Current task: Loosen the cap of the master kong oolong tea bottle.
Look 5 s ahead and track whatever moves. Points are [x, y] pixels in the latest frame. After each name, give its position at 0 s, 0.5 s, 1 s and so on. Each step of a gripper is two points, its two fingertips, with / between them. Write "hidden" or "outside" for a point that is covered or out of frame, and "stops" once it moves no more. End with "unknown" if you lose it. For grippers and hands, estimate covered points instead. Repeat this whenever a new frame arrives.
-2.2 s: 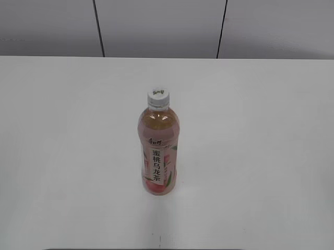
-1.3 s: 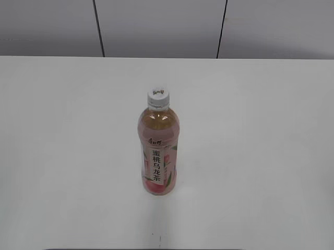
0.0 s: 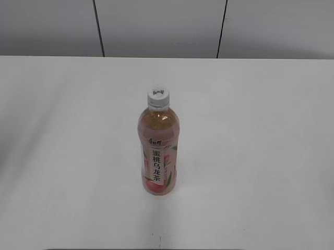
robot's left gripper: outside outside [24, 80]/[52, 80] [22, 87]/[51, 88] [67, 109]/[90, 121] [95, 129]/[112, 151] [104, 136]/[118, 162] [115, 127]/[127, 153] [133, 124]/[145, 151] [140, 123]/[152, 149] [157, 115]/[169, 142]

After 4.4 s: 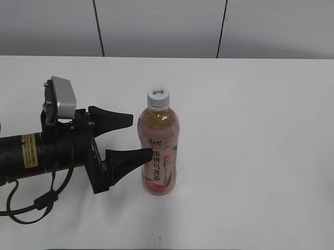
robot's left gripper: [138, 124]/[149, 150] [156, 117]/[168, 143] [168, 121]/[180, 147] [171, 120]/[183, 143] [174, 121]/[183, 139] [174, 123]/[183, 141] stops
robot's right gripper: outside outside outside outside outside outside outside outside outside outside [311, 71]/[330, 70]

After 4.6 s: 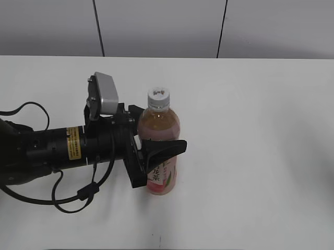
robot's right gripper: outside [306, 66]/[325, 66] [237, 43]/[254, 35] [181, 38]/[201, 26] [143, 59]/[167, 46] [144, 96]/[169, 80] [146, 103]/[167, 89] [153, 100]/[163, 91] [159, 103]/[157, 88] [164, 102]/[151, 89] [166, 100]/[148, 92]

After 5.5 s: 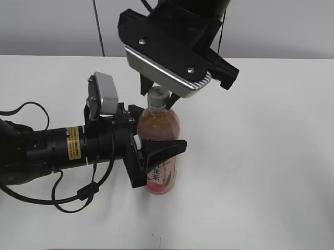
robot's right gripper: [168, 101]/[147, 90] [167, 109]/[139, 85] [136, 92]/[137, 64] [132, 85]/[153, 67] [143, 72]/[169, 61] [140, 88]/[168, 78] [141, 102]/[171, 91] [145, 104]/[167, 96] [151, 104]/[164, 96] [156, 105]/[161, 92] [164, 106]/[155, 91]

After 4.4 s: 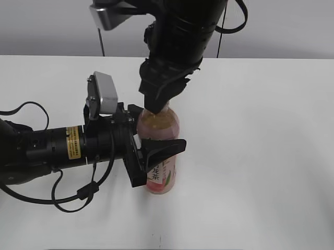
white bottle cap: [158, 97] [159, 96] [160, 95] [161, 94] [161, 86] [172, 72] [240, 54] [280, 107] [276, 156] [268, 165] [260, 173]
robot's right gripper: [155, 106]/[161, 94] [162, 106]/[157, 91] [168, 103]/[151, 93] [168, 98]/[149, 96] [166, 91]/[148, 91] [176, 76]/[156, 70] [239, 56]/[232, 42] [275, 110]/[283, 103] [270, 163]/[280, 157] [262, 162]/[285, 154] [314, 183]/outside

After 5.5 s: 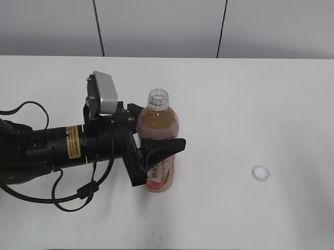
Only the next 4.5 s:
robot's left gripper: [175, 122]/[183, 141] [175, 122]/[183, 141] [174, 120]/[185, 146] [174, 121]/[185, 147] [164, 115]/[176, 140] [165, 115]/[176, 138] [165, 104]/[176, 128] [163, 86]/[174, 112] [156, 74]/[168, 99] [146, 52]/[157, 80]

